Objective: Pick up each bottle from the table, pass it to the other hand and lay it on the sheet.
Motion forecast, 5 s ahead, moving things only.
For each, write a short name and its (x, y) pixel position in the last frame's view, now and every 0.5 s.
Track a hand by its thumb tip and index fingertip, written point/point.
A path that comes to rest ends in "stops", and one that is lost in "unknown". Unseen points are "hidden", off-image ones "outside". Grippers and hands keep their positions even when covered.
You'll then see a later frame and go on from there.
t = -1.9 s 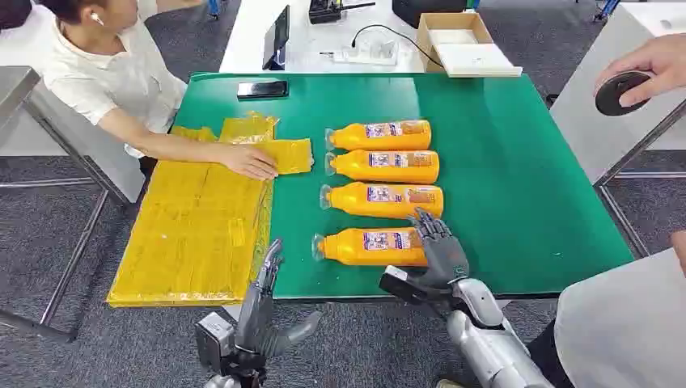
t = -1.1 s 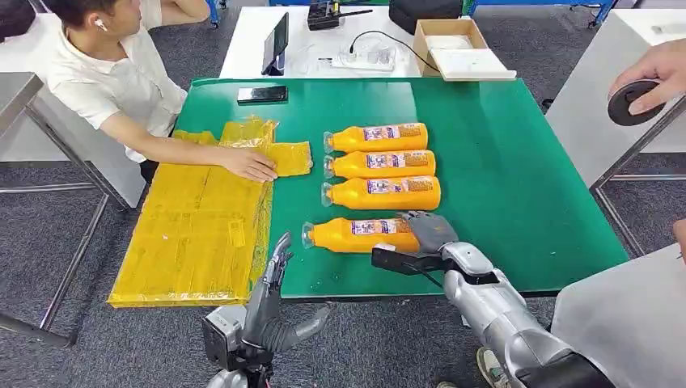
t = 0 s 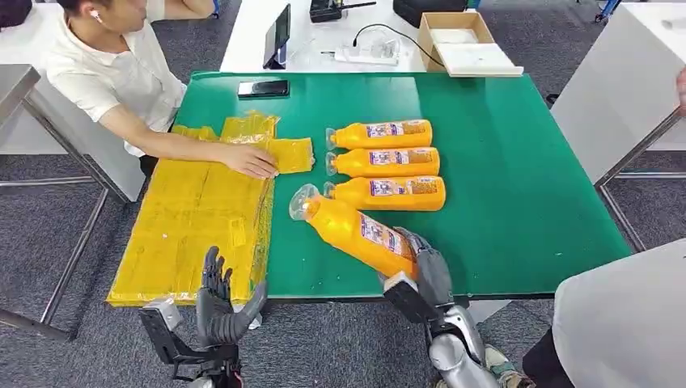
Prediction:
orange detergent bottle: (359, 234) (297, 261) (254, 277) (243, 281) (226, 269) (220, 260) (233, 247) (241, 237) stops
orange detergent bottle: (387, 194) (387, 194) (387, 194) (387, 194) (387, 194) (387, 194) (387, 194) (387, 194) (388, 194) (390, 196) (396, 228)
round black and white device: hidden hidden hidden hidden (670, 238) (595, 200) (512, 173) (532, 168) (550, 161) hidden hidden
left robot hand: (264, 284)/(215, 248) (289, 300)/(253, 256) (290, 298)/(255, 241) (276, 297)/(251, 251) (260, 281)/(232, 253) (246, 277)/(219, 243) (255, 264)/(236, 223) (254, 256)/(249, 207) (250, 256)/(246, 195) (255, 254)/(233, 188) (244, 245)/(201, 171)
right robot hand: (382, 275)/(394, 228) (326, 300)/(331, 247) (296, 315)/(290, 265) (273, 337)/(281, 269) (306, 347)/(303, 273) (390, 329)/(394, 255) (432, 297)/(443, 225) (412, 292)/(415, 223) (406, 294)/(408, 229) (408, 299)/(412, 236) (405, 304)/(413, 239)
seated person's hand, left in image: (275, 161)/(279, 173) (275, 161)/(279, 173) (276, 161)/(280, 173) (278, 160)/(281, 172) (279, 160)/(282, 171) (279, 160)/(281, 172) (279, 160)/(280, 173) (279, 161)/(280, 173) (292, 168)/(293, 180) (327, 184)/(324, 196) (342, 216)/(339, 233)
seated person's hand, right in image: outside outside (197, 4)/(191, 0) (221, 8)/(210, 0) (229, 9)/(217, 0) (230, 9)/(218, 0) (232, 9)/(220, 0) (236, 10)/(225, 1) (239, 11)/(228, 1) outside outside
standing person's hand with red bracelet: (682, 107)/(677, 79) outside outside (681, 266)/(650, 281) (651, 234)/(614, 269) (581, 178)/(543, 203) (517, 145)/(480, 148) (541, 139)/(498, 146) (563, 132)/(514, 143) outside outside

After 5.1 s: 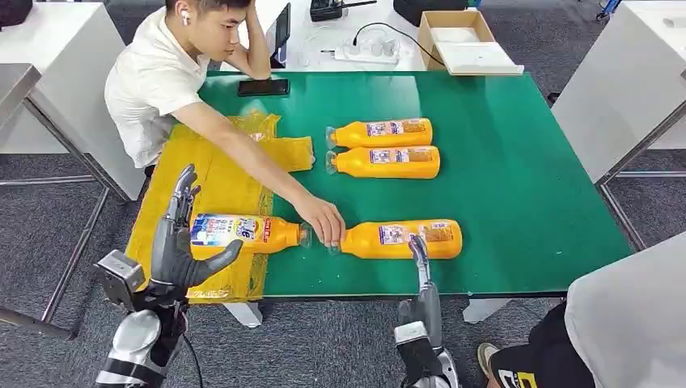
orange detergent bottle: (242, 234) (244, 234) (234, 135) (237, 120) stops
orange detergent bottle: (398, 239) (399, 245) (399, 245) (396, 241) (391, 235) (383, 228) (375, 222) (345, 214) (282, 251) (267, 260) (252, 269)
round black and white device: hidden (650, 42) (618, 53) (601, 66) (614, 61) (647, 44) (681, 27) hidden hidden hidden hidden
left robot hand: (239, 242)/(192, 166) (233, 269)/(180, 185) (248, 286)/(197, 200) (264, 288)/(218, 199) (272, 286)/(229, 198) (275, 282)/(234, 197) (279, 279)/(239, 196) (285, 277)/(241, 219) (312, 300)/(260, 249) (302, 291)/(260, 247) (292, 282)/(260, 245)
right robot hand: (404, 305)/(413, 239) (374, 315)/(403, 253) (412, 299)/(426, 238) (412, 273)/(424, 213) (409, 258)/(417, 204) (403, 249)/(408, 205) (398, 241)/(398, 206) (357, 250)/(373, 199) (308, 281)/(313, 223) (293, 295)/(294, 235) (278, 309)/(275, 247)
seated person's hand, left in image: (343, 225)/(340, 243) (292, 212)/(287, 232) (264, 125)/(251, 143) (274, 129)/(268, 142) (278, 137)/(274, 147) (277, 147)/(272, 157) (275, 158)/(271, 167) stops
standing person's hand with red bracelet: outside (646, 49)/(621, 36) (613, 63)/(588, 48) (597, 77)/(572, 62) (608, 71)/(587, 55) (637, 52)/(624, 34) (666, 32)/(661, 13) outside outside outside outside

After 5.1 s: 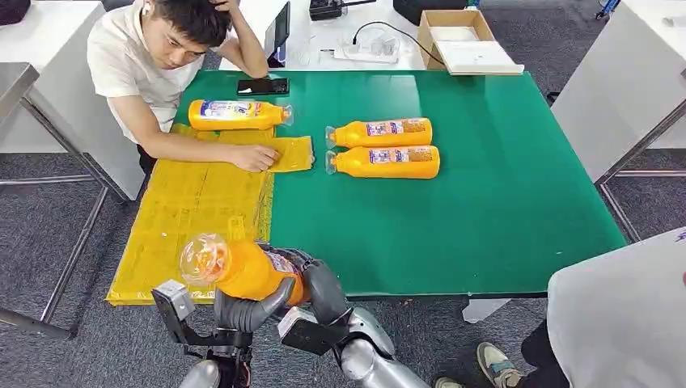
orange detergent bottle: (249, 271) (230, 265) (215, 256) (213, 242) (217, 231) (220, 230) (222, 233) (222, 231) (222, 230) (222, 230) (225, 207)
orange detergent bottle: (385, 162) (385, 162) (385, 162) (384, 162) (383, 163) (384, 164) (386, 164) (390, 169) (395, 238) (390, 248) (384, 244)
round black and white device: hidden (632, 159) (569, 149) (511, 144) (544, 131) (581, 99) hidden hidden hidden (640, 74) (627, 101)
left robot hand: (290, 280)/(260, 244) (269, 272)/(240, 245) (243, 266)/(217, 236) (239, 253)/(214, 218) (252, 236)/(227, 206) (256, 242)/(237, 202) (273, 257)/(254, 198) (263, 244)/(210, 188) (256, 259)/(189, 203) (266, 264)/(197, 202) (280, 267)/(219, 200)
right robot hand: (275, 312)/(271, 250) (300, 324)/(316, 245) (366, 324)/(391, 240) (407, 311)/(425, 230) (397, 300)/(408, 227) (395, 299)/(407, 231) (399, 300)/(412, 236) (387, 305)/(421, 244) (383, 303)/(417, 246) (401, 286)/(414, 230) (403, 271)/(413, 217)
seated person's hand, left in image: (279, 155)/(273, 164) (279, 155)/(273, 164) (279, 155)/(273, 164) (278, 156)/(273, 164) (277, 157)/(273, 165) (277, 157)/(272, 166) (279, 155)/(272, 165) (339, 170)/(333, 182) (344, 220)/(336, 239) (309, 220)/(306, 242) (263, 197)/(267, 215)
seated person's hand, right in image: (228, 13)/(211, 2) (225, 12)/(216, 0) (224, 16)/(217, 3) (227, 24)/(212, 4) (230, 28)/(203, 3) (228, 27)/(201, 5) (230, 21)/(205, 3) outside outside outside (226, 9)/(215, 0)
standing person's hand with red bracelet: outside (659, 182)/(600, 211) (582, 116)/(524, 135) (516, 114)/(473, 123) (550, 95)/(498, 111) (623, 50)/(561, 74) (673, 21)/(630, 51) outside outside (633, 86)/(611, 65) (618, 113)/(603, 90)

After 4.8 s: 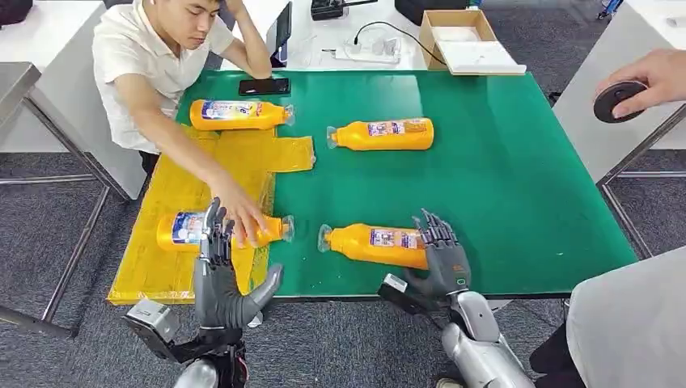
orange detergent bottle: (222, 230) (230, 171) (235, 151) (234, 148) (232, 139) stops
orange detergent bottle: (386, 245) (381, 242) (377, 235) (371, 234) (360, 238) (335, 238) (298, 249) (267, 266) (249, 263) (237, 254) (225, 254)
round black and white device: (622, 101) (635, 101) (629, 101) (642, 74) (670, 38) hidden hidden hidden hidden hidden (635, 225)
left robot hand: (279, 267)/(217, 199) (283, 266)/(223, 200) (301, 270)/(253, 202) (311, 276)/(270, 206) (308, 280)/(268, 211) (301, 285)/(261, 219) (302, 294)/(264, 225) (305, 294)/(269, 224) (293, 281)/(266, 230) (280, 268)/(251, 235) (245, 279)/(210, 235)
right robot hand: (406, 272)/(415, 219) (398, 270)/(409, 214) (396, 257)/(408, 214) (394, 252)/(404, 216) (387, 259)/(395, 219) (367, 267)/(375, 219) (335, 281)/(340, 226) (307, 299)/(306, 239) (283, 315)/(288, 244) (271, 335)/(281, 254) (323, 339)/(337, 260)
seated person's hand, left in image: (264, 215)/(267, 235) (263, 169)/(268, 186) (256, 152)/(267, 166) (248, 144)/(265, 153) (244, 134)/(262, 139) (256, 150)/(262, 158) (263, 160)/(262, 169) stops
seated person's hand, right in image: (226, 9)/(215, 0) (225, 10)/(215, 0) (225, 20)/(212, 2) (224, 24)/(210, 2) (223, 20)/(209, 1) (225, 14)/(212, 0) stops
standing person's hand with red bracelet: (614, 113)/(596, 91) (624, 114)/(613, 87) (617, 115)/(608, 87) (627, 92)/(621, 62) (655, 72)/(653, 38) (671, 124)/(667, 89) (681, 155)/(676, 120) outside outside (681, 271)/(648, 330) (643, 185)/(581, 212)

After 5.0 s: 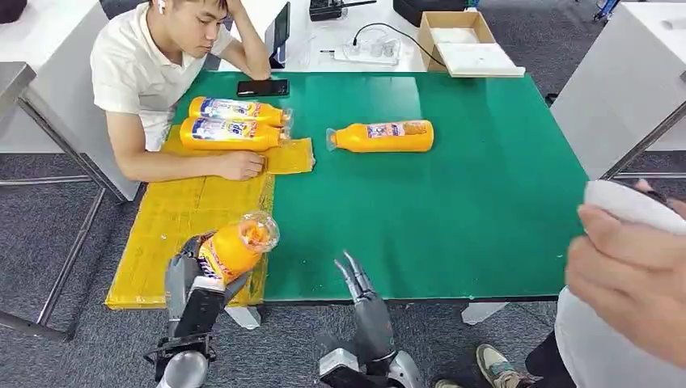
orange detergent bottle: (225, 254) (227, 243) (231, 234) (237, 229) (241, 233) (245, 237) (245, 239) (234, 224) (225, 176) (224, 164) (226, 164)
orange detergent bottle: (382, 136) (382, 136) (382, 137) (382, 139) (385, 139) (387, 138) (391, 217) (390, 247) stops
round black and white device: (635, 225) (543, 198) (573, 159) (660, 120) hidden hidden (679, 51) (679, 55) hidden hidden hidden
left robot hand: (245, 279)/(210, 235) (248, 264)/(223, 220) (250, 250)/(231, 207) (249, 239)/(227, 197) (239, 242)/(187, 191) (229, 245)/(147, 185) (239, 250)/(157, 186) (250, 253)/(171, 187) (265, 258)/(198, 188) (279, 267)/(229, 196) (284, 280)/(251, 215)
right robot hand: (323, 339)/(337, 260) (343, 323)/(353, 251) (350, 316)/(359, 247) (353, 313)/(363, 247) (372, 303)/(389, 241) (390, 293)/(415, 236) (406, 280)/(417, 223) (409, 277)/(412, 221) (397, 272)/(403, 216) stops
seated person's hand, left in image: (263, 160)/(262, 169) (263, 160)/(262, 169) (265, 161)/(263, 170) (274, 159)/(271, 169) (317, 145)/(310, 158) (359, 132)/(348, 147) (348, 195)/(345, 213) (301, 209)/(303, 230) (266, 164)/(269, 184) (213, 201)/(215, 225) (200, 213)/(202, 239)
seated person's hand, right in image: (226, 10)/(214, 0) (228, 10)/(216, 0) (230, 13)/(218, 0) (232, 15)/(220, 1) outside outside outside outside (222, 10)/(212, 0) (218, 6)/(205, 0) (218, 12)/(197, 2)
standing person's hand with red bracelet: (643, 185)/(581, 212) (556, 171)/(502, 184) (587, 136)/(528, 146) (675, 98)/(606, 111) outside outside (684, 65)/(661, 38) (684, 69)/(659, 43) outside outside outside

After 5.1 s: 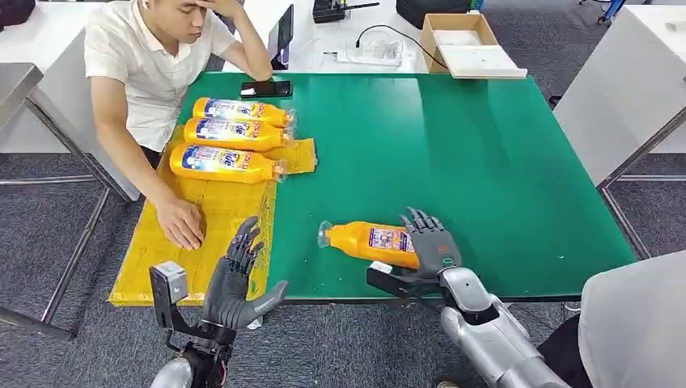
orange detergent bottle: (387, 243) (383, 245) (365, 244) (356, 235) (346, 223) (337, 212) (263, 270) (255, 279) (256, 279) (234, 279) (219, 279)
round black and white device: hidden hidden (674, 96) (679, 69) hidden hidden hidden hidden hidden hidden hidden
left robot hand: (285, 283)/(255, 219) (272, 269)/(222, 209) (269, 259)/(216, 200) (266, 255)/(212, 199) (264, 263)/(215, 205) (262, 270)/(218, 210) (277, 284)/(245, 212) (278, 285)/(256, 217) (275, 286)/(259, 234) (257, 281)/(239, 242) (243, 278)/(221, 242)
right robot hand: (394, 270)/(402, 215) (410, 275)/(421, 222) (399, 275)/(403, 229) (388, 271)/(395, 226) (375, 270)/(386, 220) (362, 269)/(377, 213) (311, 317)/(311, 254) (298, 326)/(297, 264) (292, 333)/(297, 261) (330, 341)/(334, 259) (372, 343)/(364, 258)
seated person's hand, left in image: (200, 213)/(203, 239) (199, 214)/(201, 239) (195, 215)/(198, 241) (195, 215)/(198, 241) (195, 214)/(199, 239) (195, 213)/(199, 238) (194, 212)/(194, 236) (194, 212)/(194, 235) (172, 199)/(173, 219) (163, 194)/(164, 212) (164, 194)/(165, 212)
standing person's hand with red bracelet: outside outside (680, 105)/(656, 86) (677, 99)/(658, 69) outside outside outside outside outside (682, 171)/(668, 201) (679, 116)/(648, 148)

